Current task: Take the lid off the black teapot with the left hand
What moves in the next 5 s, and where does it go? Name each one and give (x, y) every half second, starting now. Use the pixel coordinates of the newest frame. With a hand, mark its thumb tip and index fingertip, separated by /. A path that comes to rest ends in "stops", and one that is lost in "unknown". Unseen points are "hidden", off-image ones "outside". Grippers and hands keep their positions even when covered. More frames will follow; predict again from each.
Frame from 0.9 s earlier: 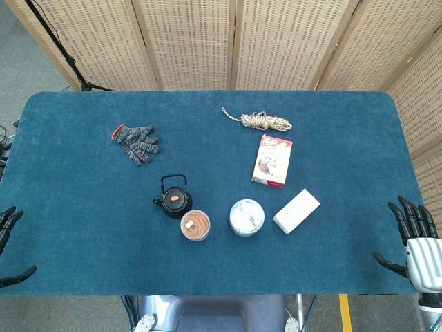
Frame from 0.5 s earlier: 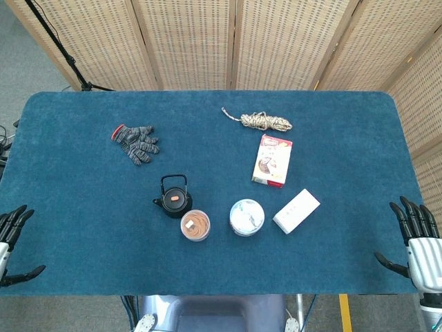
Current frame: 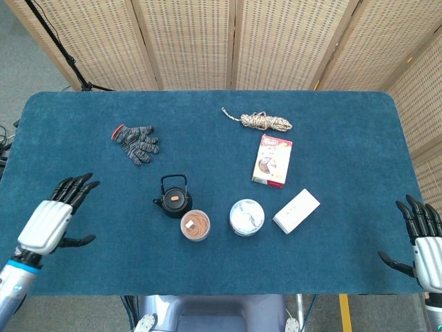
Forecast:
black teapot lid with orange knob: (175, 199) (175, 199) (175, 199) (175, 199) (175, 199) (175, 199) (174, 199) (173, 197) (156, 192) (141, 195) (140, 199)
left robot hand: (95, 237)/(99, 183) (150, 213)/(158, 188) (167, 205)/(172, 188) (173, 203)/(175, 190) (172, 202)/(174, 193) (173, 202)/(174, 195) (173, 202)/(174, 196) (171, 200)/(172, 193) (154, 195)/(156, 187) (139, 198)/(141, 190) (117, 209)/(113, 191)
right robot hand: (378, 252)/(396, 201) (385, 250)/(406, 199) (388, 249)/(411, 197) (389, 248)/(413, 196) (390, 248)/(413, 196) (390, 248)/(413, 196) (390, 248)/(413, 196) (391, 248)/(414, 196) (389, 249)/(412, 197) (387, 249)/(408, 197) (386, 249)/(406, 198)

